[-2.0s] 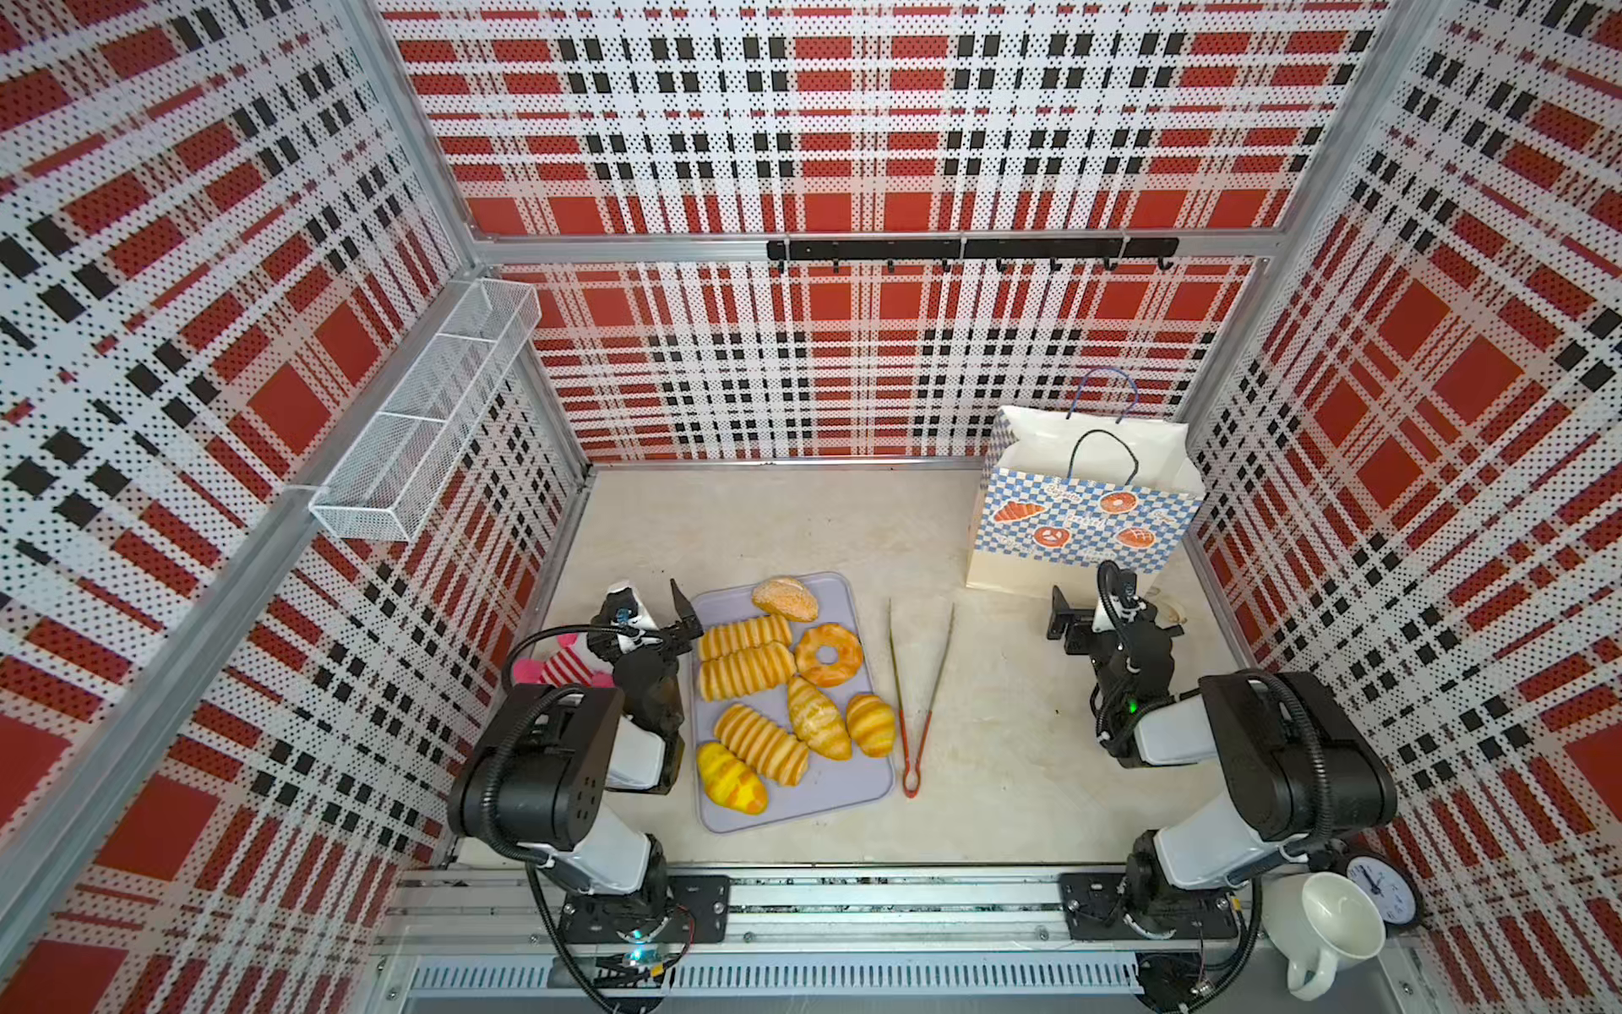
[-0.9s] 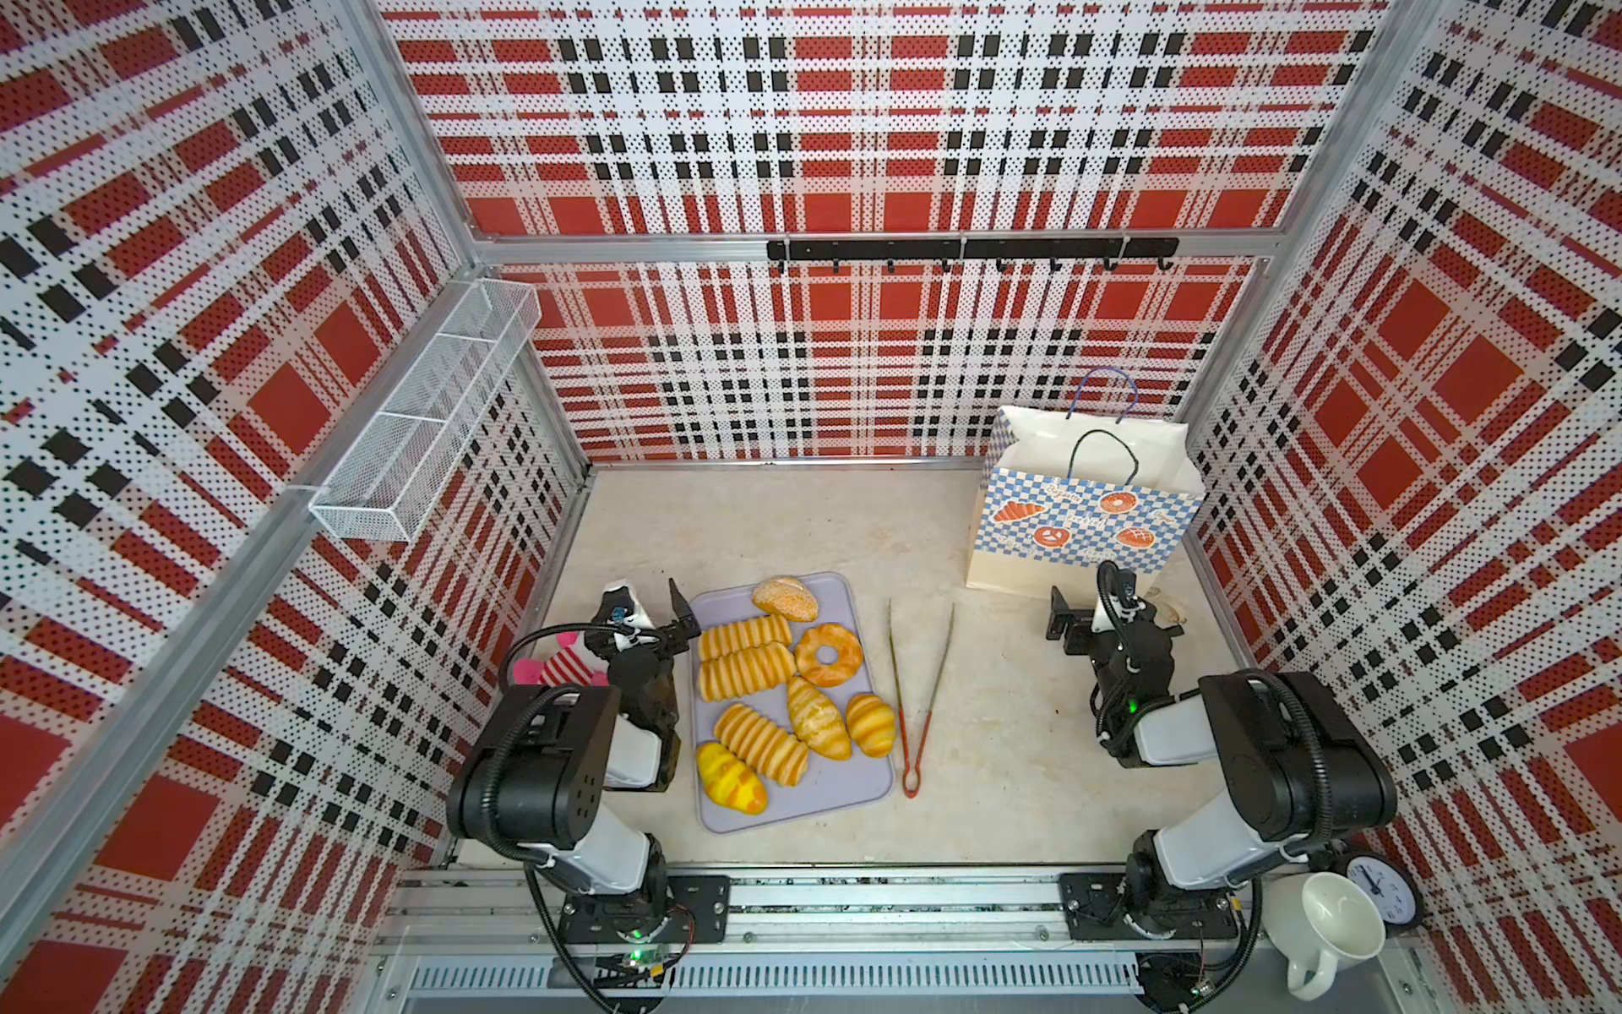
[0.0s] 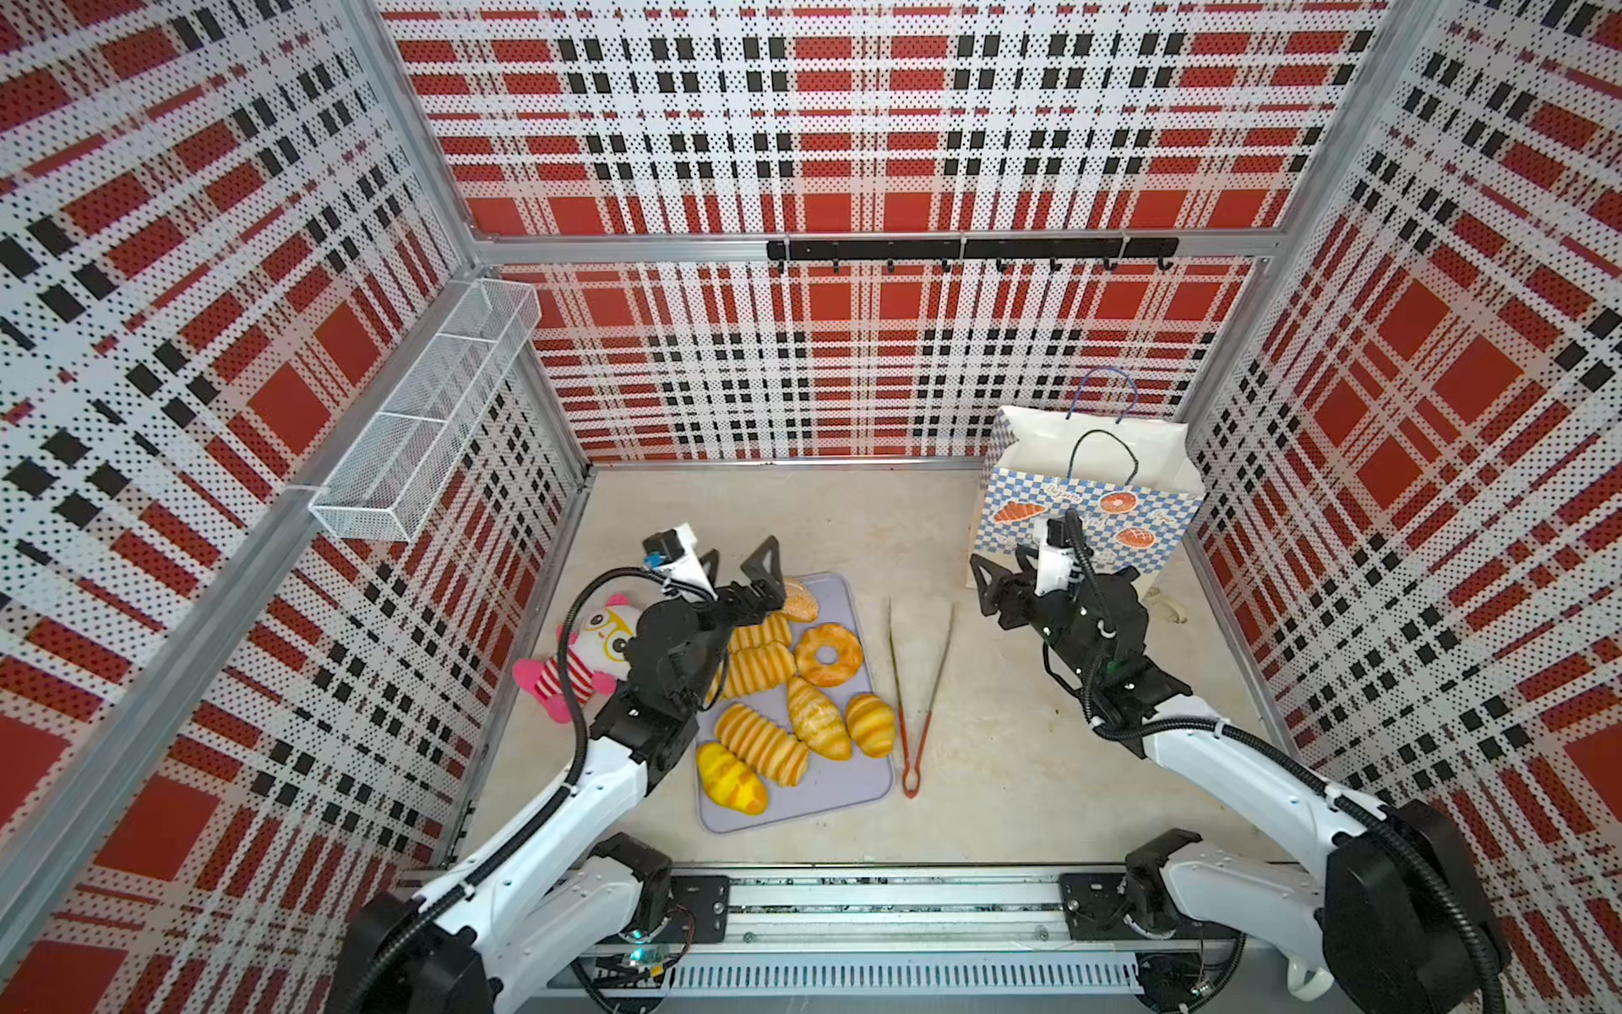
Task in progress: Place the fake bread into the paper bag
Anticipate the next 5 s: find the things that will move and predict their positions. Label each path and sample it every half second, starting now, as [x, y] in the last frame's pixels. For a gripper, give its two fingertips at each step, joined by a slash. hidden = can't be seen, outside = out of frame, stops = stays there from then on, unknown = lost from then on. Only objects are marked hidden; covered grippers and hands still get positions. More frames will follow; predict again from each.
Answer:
red-handled metal tongs: [917, 690] [917, 690] [917, 690] [917, 690] [924, 692] [932, 653] [924, 582] [896, 564] [888, 567] stops
robot's left gripper: [717, 552]/[774, 540] [792, 627]/[842, 620] [785, 663]/[832, 658] [787, 677]/[836, 671] [788, 681]/[840, 678] [781, 669]/[832, 665] [836, 643]/[875, 654] [862, 593]/[908, 610] [864, 567]/[900, 577] [865, 561]/[881, 565] [866, 558]/[881, 562]
robot's right gripper: [976, 557]/[1019, 549] [967, 619]/[999, 629] [943, 674]/[967, 678] [925, 693]/[950, 695] [928, 693]/[942, 696] [950, 662]/[953, 663] [935, 592]/[937, 592] [910, 580]/[912, 581] [901, 586]/[903, 586] [900, 587]/[902, 587] [899, 581]/[926, 582]

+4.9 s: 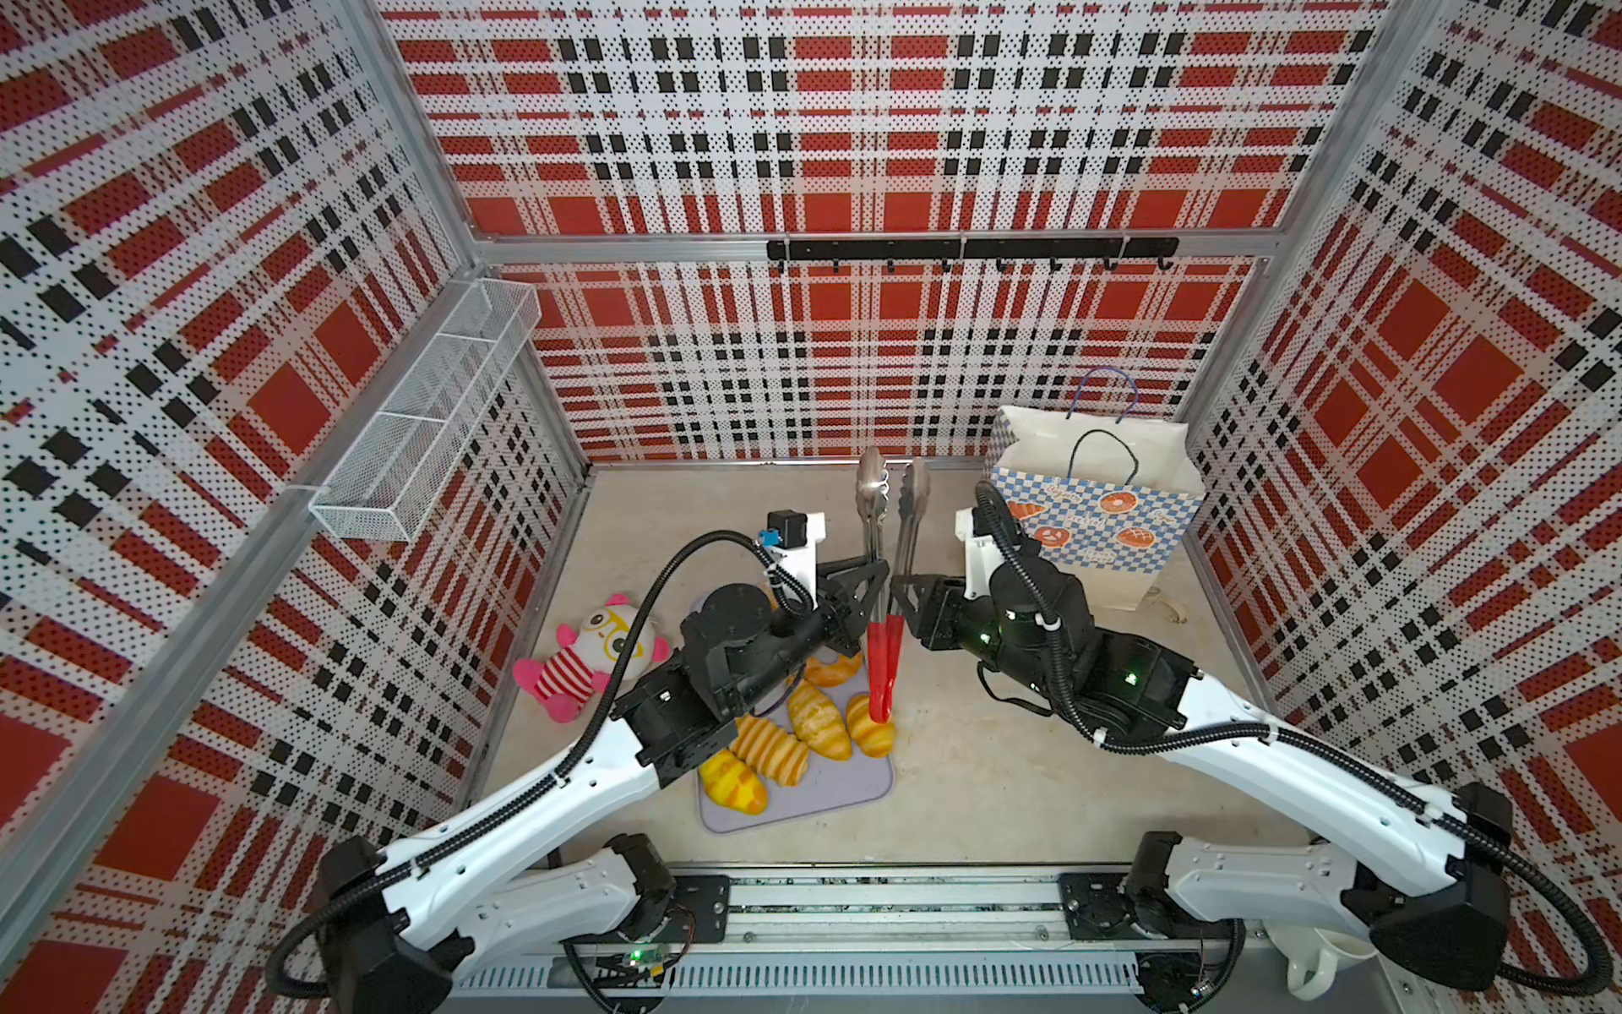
red-handled metal tongs: [887, 573] [872, 562] [877, 558] [879, 555] [890, 558] [904, 585] [918, 612] [925, 633] [900, 627] [876, 621] [860, 619]
robot's left gripper: [868, 560]/[884, 565] [844, 541]/[857, 540] [854, 536]/[865, 533] [859, 535]/[868, 531] [865, 535]/[872, 531] [860, 540]/[870, 535] [810, 555]/[851, 544] [751, 625]/[807, 611] [736, 646]/[792, 621] [719, 656]/[770, 631] [721, 654]/[771, 629]
robot's right gripper: [893, 582]/[915, 583] [933, 619]/[963, 614] [874, 661]/[908, 646] [865, 614]/[897, 601] [866, 608]/[894, 598] [863, 612]/[886, 604] [880, 626]/[902, 618] [929, 682]/[952, 672] [906, 659]/[928, 646] [880, 653]/[897, 638] [864, 646]/[881, 631]

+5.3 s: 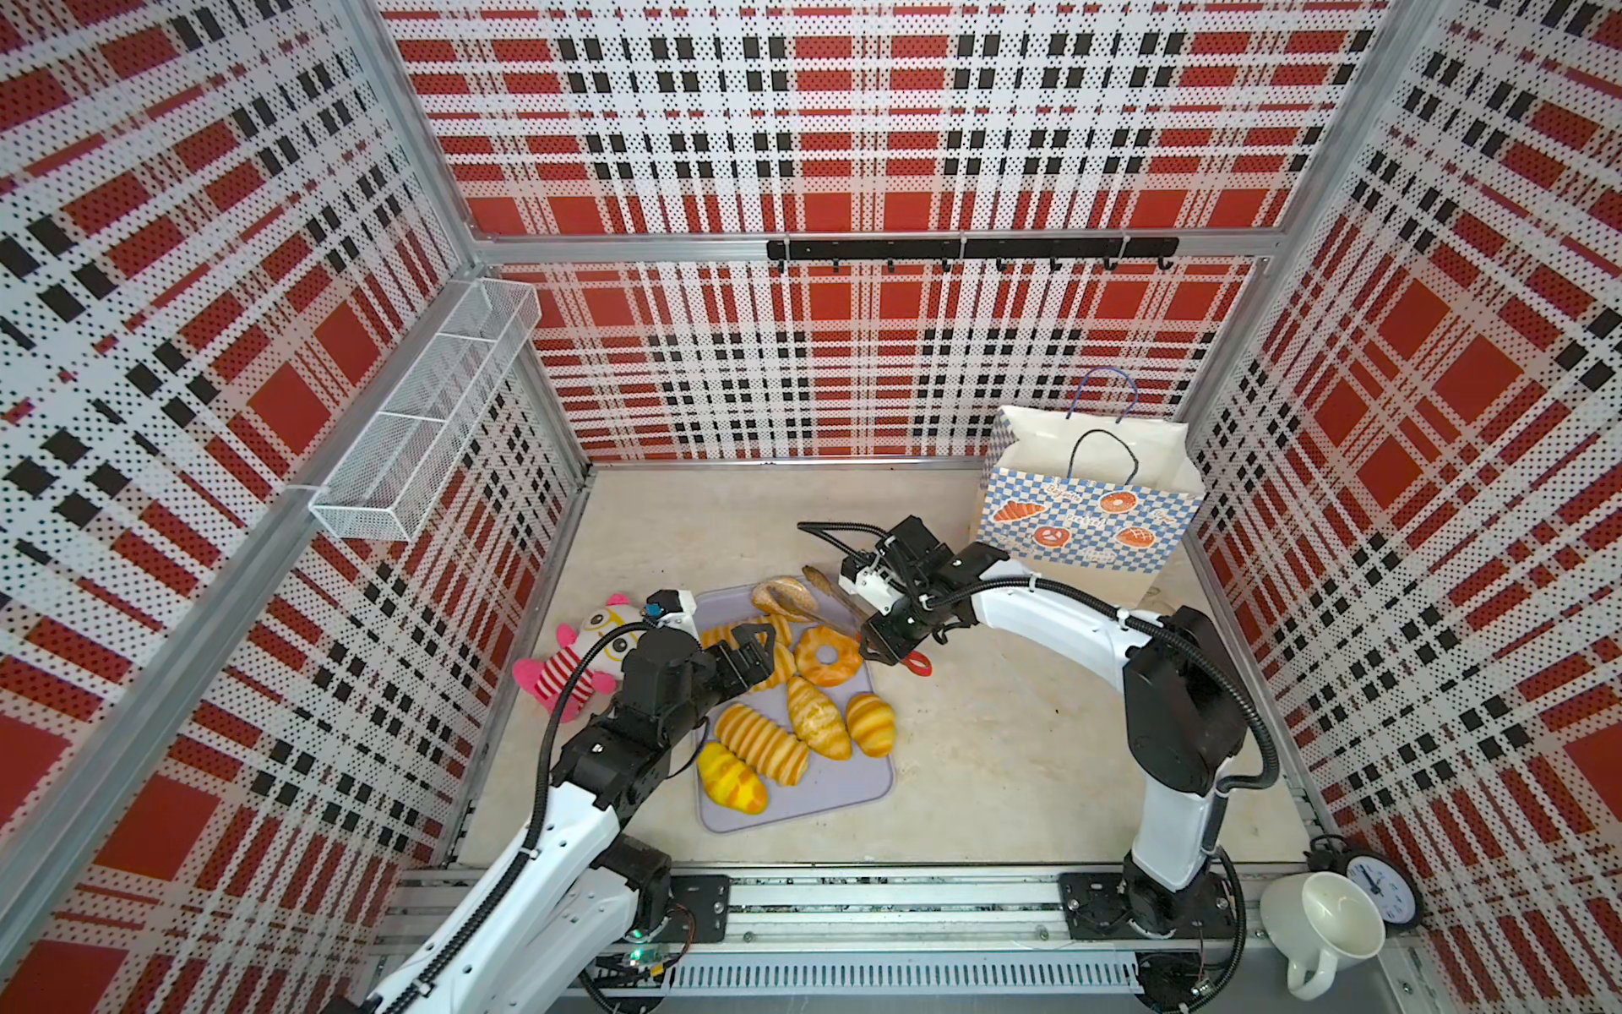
red-handled metal tongs: [854, 624] [849, 626] [847, 626] [863, 622] [908, 614] [967, 600] [1040, 564] [1063, 519] stops
pale oval bread: [786, 598] [786, 598] [786, 596] [799, 585] [839, 550] [898, 505] [992, 447] [1037, 411] [1040, 423] [1044, 423] [1042, 441]
robot's left gripper: [721, 654]/[772, 629] [722, 654]/[772, 629] [723, 654]/[774, 630] [724, 655]/[774, 630] [731, 650]/[778, 629] [751, 645]/[793, 635] [801, 640]/[839, 647] [820, 595]/[861, 607] stops
robot's right gripper: [863, 652]/[880, 638] [859, 656]/[875, 641] [856, 653]/[872, 639] [871, 655]/[882, 645] [915, 636]/[926, 629] [965, 653]/[976, 644] [1041, 612]/[1056, 605] [1051, 560]/[1071, 558] [1045, 547]/[1064, 546] stops

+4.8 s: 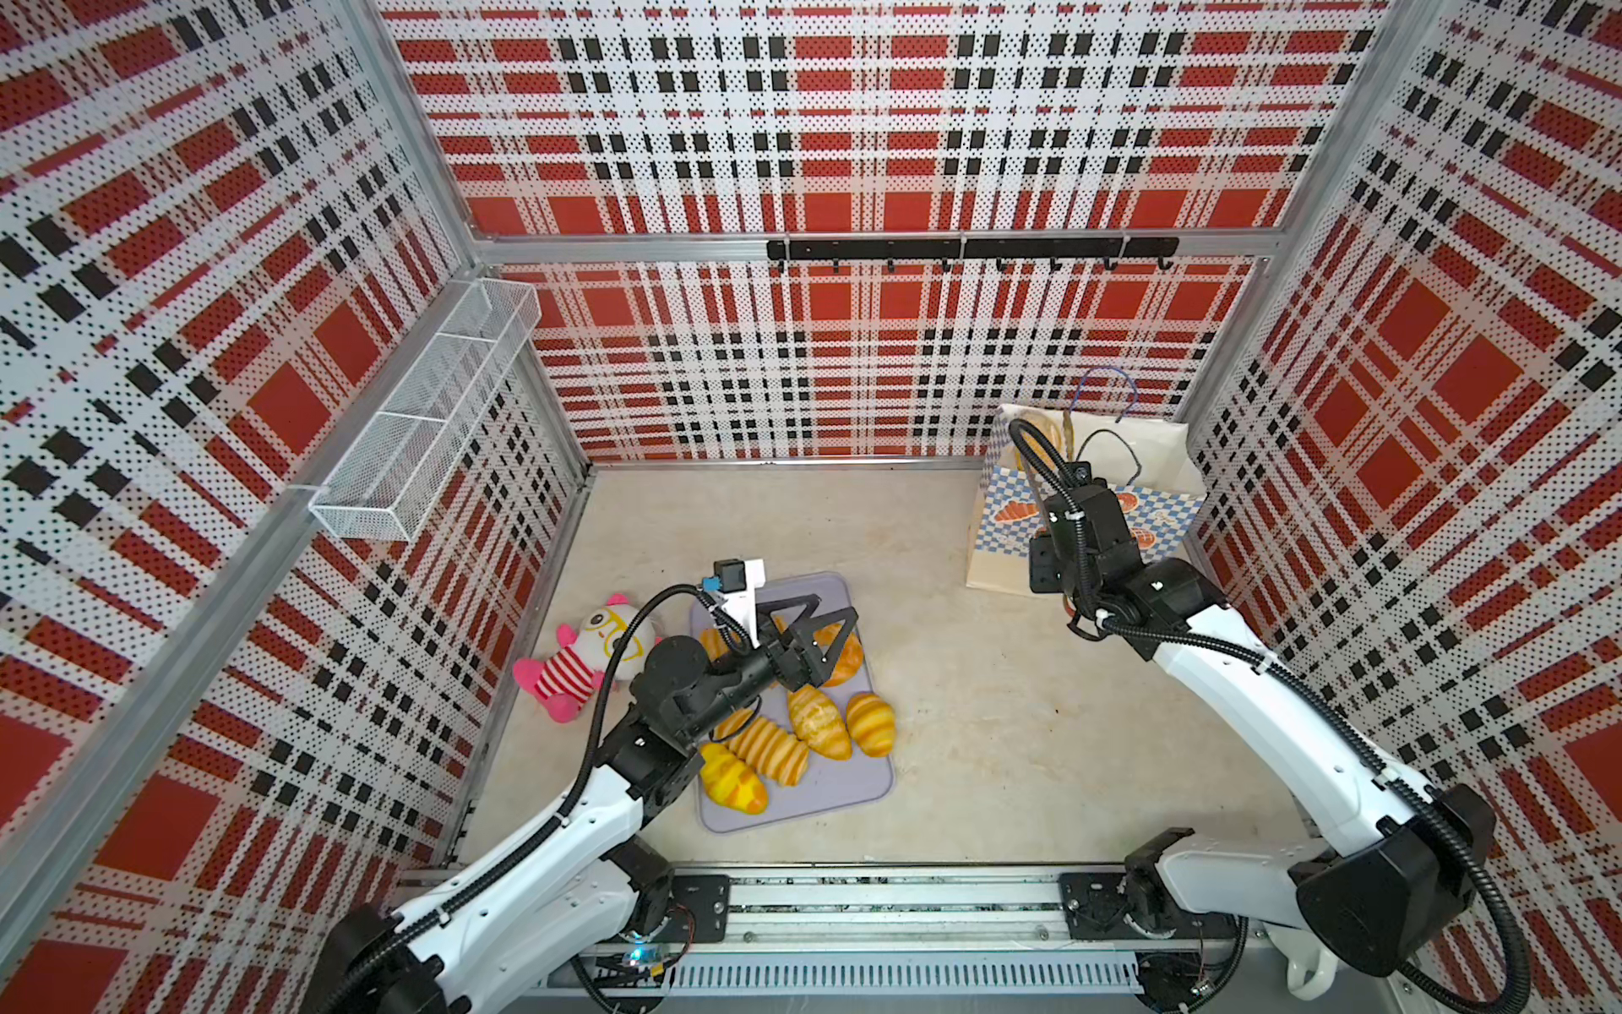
red-handled metal tongs: [1062, 520] [1064, 517] [1026, 548] [983, 644] [983, 710] [983, 740] [967, 762] [958, 760] [953, 759] [948, 758] [955, 743]
robot's left gripper: [818, 599]/[855, 615] [812, 601]/[852, 614] [797, 615]/[844, 620] [769, 652]/[818, 642] [772, 695]/[823, 686] [776, 709]/[827, 699] [779, 717]/[832, 706] stops
robot's right gripper: [1047, 544]/[1076, 543] [1047, 541]/[1076, 541] [1022, 585]/[1046, 580] [985, 682]/[1005, 676] [991, 747]/[1010, 742] [993, 779]/[1013, 775] [979, 807]/[998, 801] [970, 802]/[989, 797] [972, 795]/[991, 789] [958, 801]/[977, 794] [959, 808]/[976, 801]

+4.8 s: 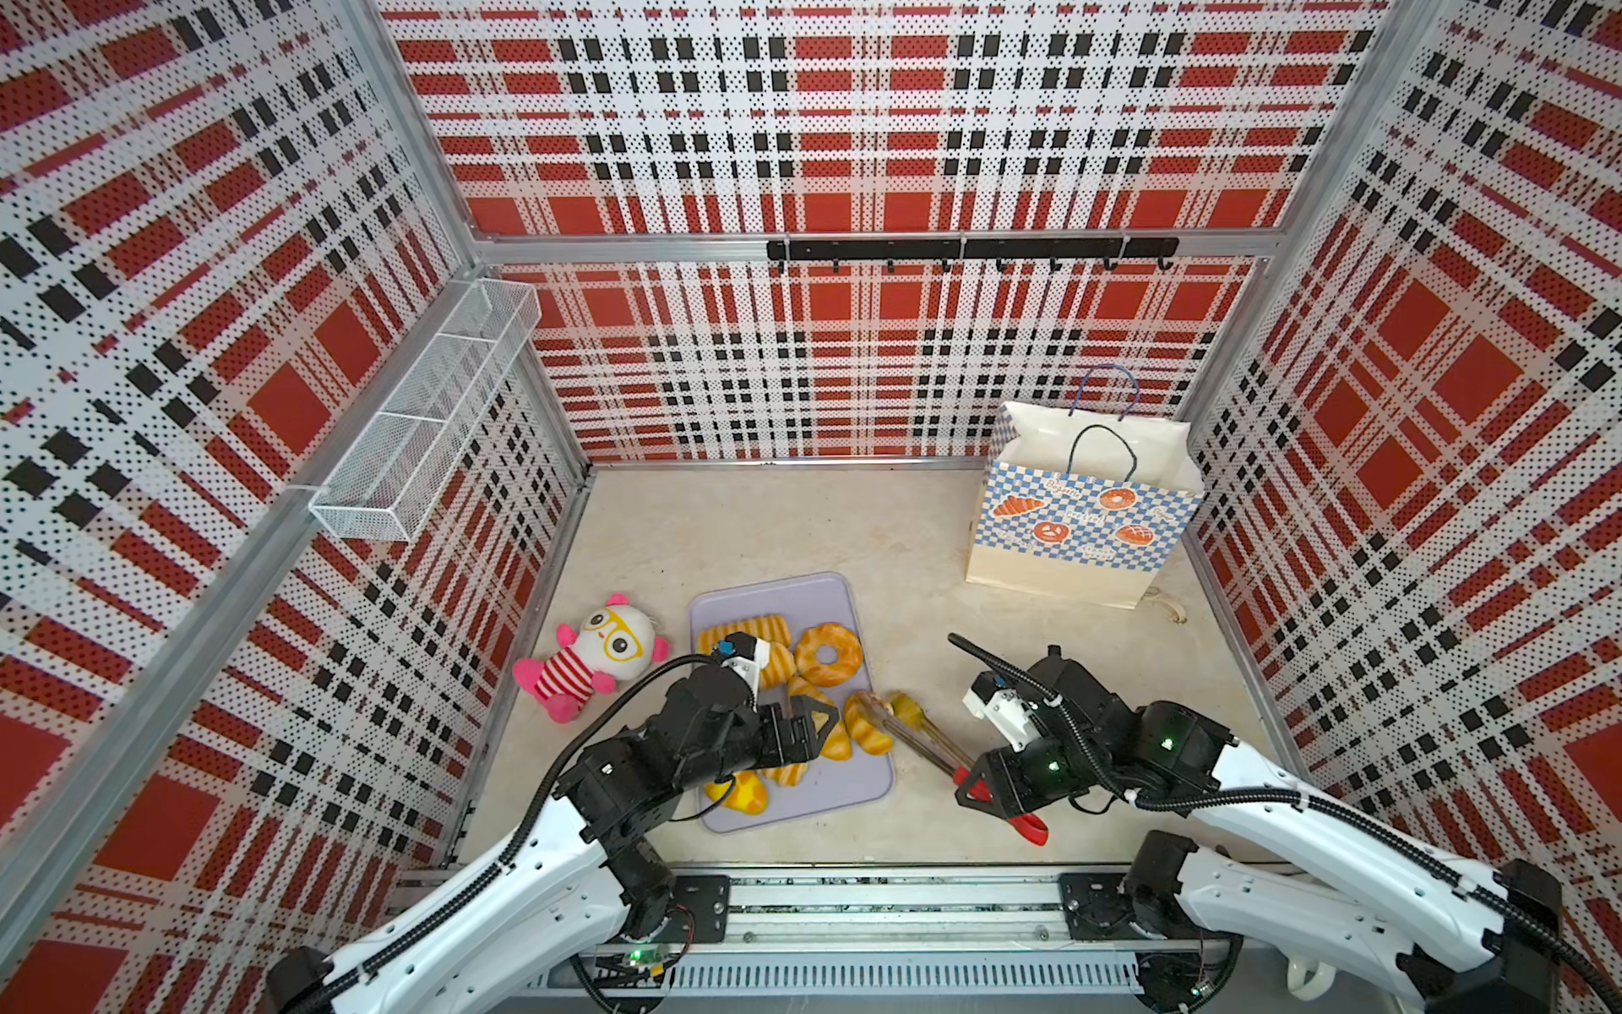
red-handled metal tongs: [948, 755] [965, 724] [983, 693] [1025, 624] [1096, 518] [1141, 483] [1155, 504] [1146, 516] [1149, 517] [1158, 500] [1109, 493]
round striped bun: [867, 722] [884, 670] [902, 617] [955, 523] [1055, 397] [1123, 372] [1141, 414] [1135, 437] [1135, 446] hidden hidden
robot's left gripper: [784, 723]/[837, 716] [784, 724]/[837, 716] [785, 717]/[838, 709] [822, 650]/[869, 652] [850, 611]/[898, 626] [854, 613]/[900, 634] [854, 616]/[901, 638] [855, 617]/[901, 639] [854, 619]/[901, 640] [854, 619]/[901, 640] [834, 618]/[881, 634]
robot's right gripper: [959, 800]/[976, 794] [958, 812]/[974, 806] [988, 761]/[1000, 756] [1010, 686]/[1022, 680] [1090, 575]/[1107, 572] [1138, 521]/[1155, 523] [1127, 551]/[1142, 554] [1128, 551]/[1146, 555] [1126, 551]/[1154, 557] [1155, 533]/[1180, 539] [1103, 545]/[1120, 543]

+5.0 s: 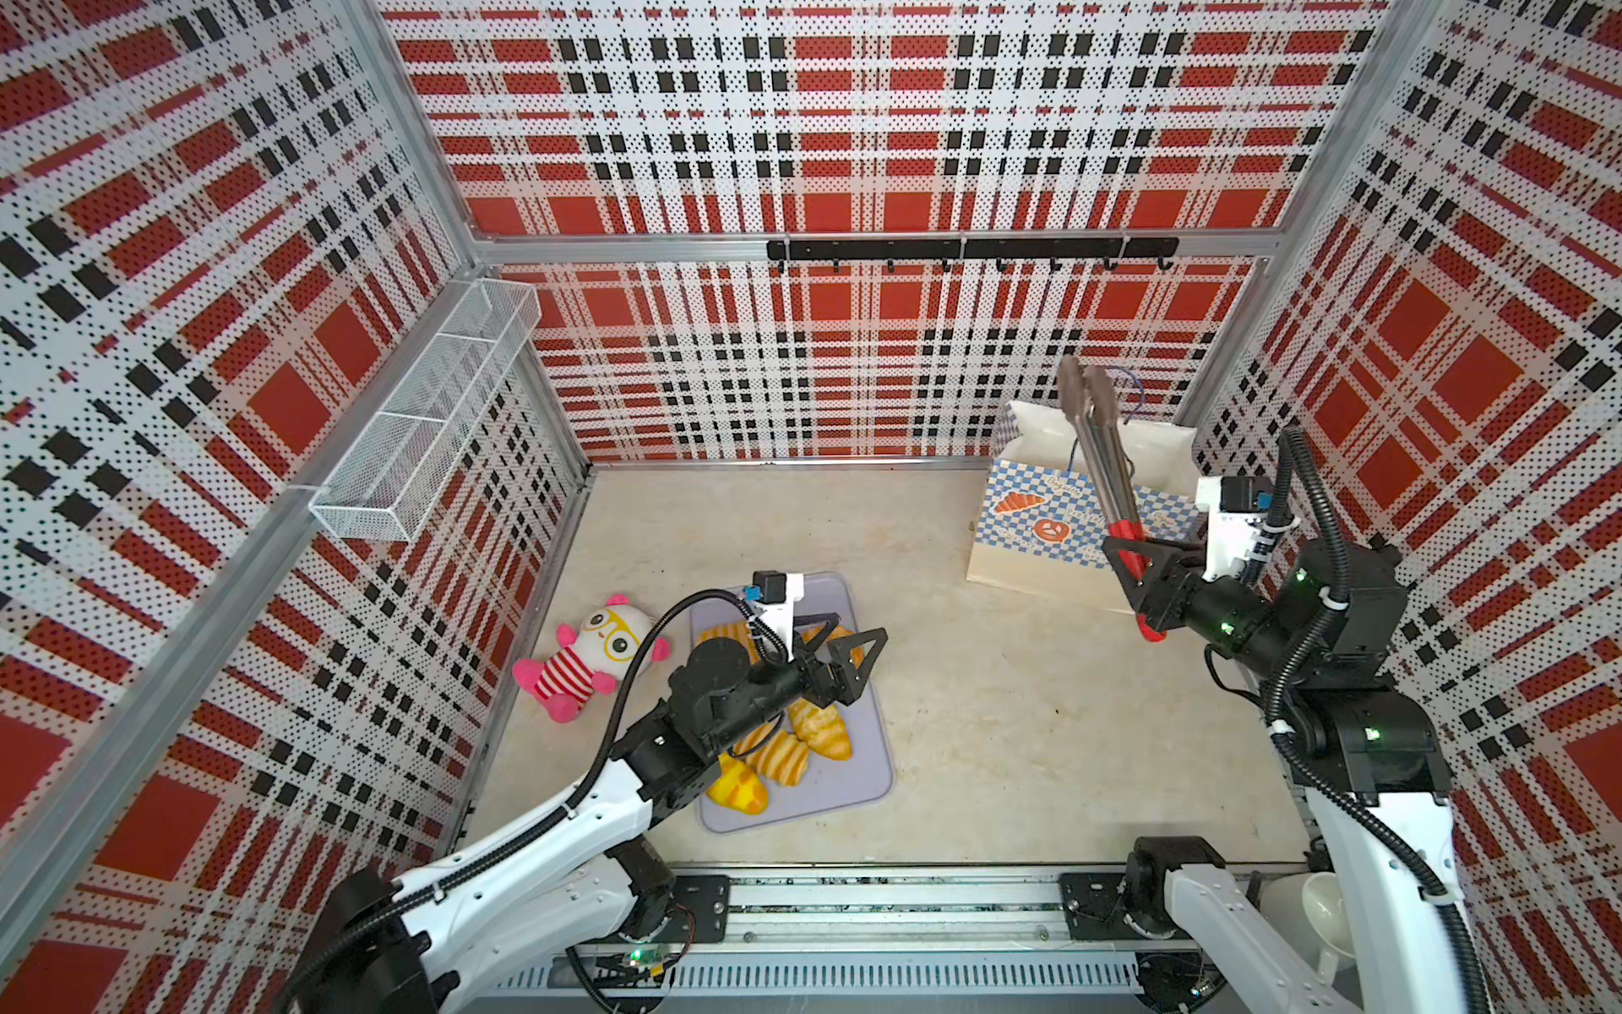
red-handled metal tongs: [1115, 487] [1024, 582] [945, 669] [944, 706] [936, 728] [921, 725] [907, 706] [896, 688] [903, 680] [920, 662] [958, 624]
ring-shaped bread: [826, 654] [826, 654] [826, 654] [826, 654] [826, 654] [826, 653] [823, 644] [822, 635] [827, 627] [840, 599] [865, 534]
robot's left gripper: [837, 617]/[884, 634] [794, 647]/[835, 646] [767, 695]/[814, 683] [744, 721]/[795, 703] [740, 728]/[793, 711] [738, 726]/[790, 709] [738, 727]/[791, 710] [739, 729]/[792, 712] [740, 729]/[792, 713] [742, 727]/[794, 711] [765, 672]/[808, 664]
robot's right gripper: [1108, 541]/[1126, 540] [1026, 626]/[1039, 620] [958, 713]/[974, 704] [961, 746]/[979, 736] [952, 770]/[969, 761] [934, 764]/[951, 759] [921, 751]/[939, 748] [906, 717]/[926, 712] [909, 714]/[920, 709] [930, 697]/[938, 693] [970, 669]/[978, 665]

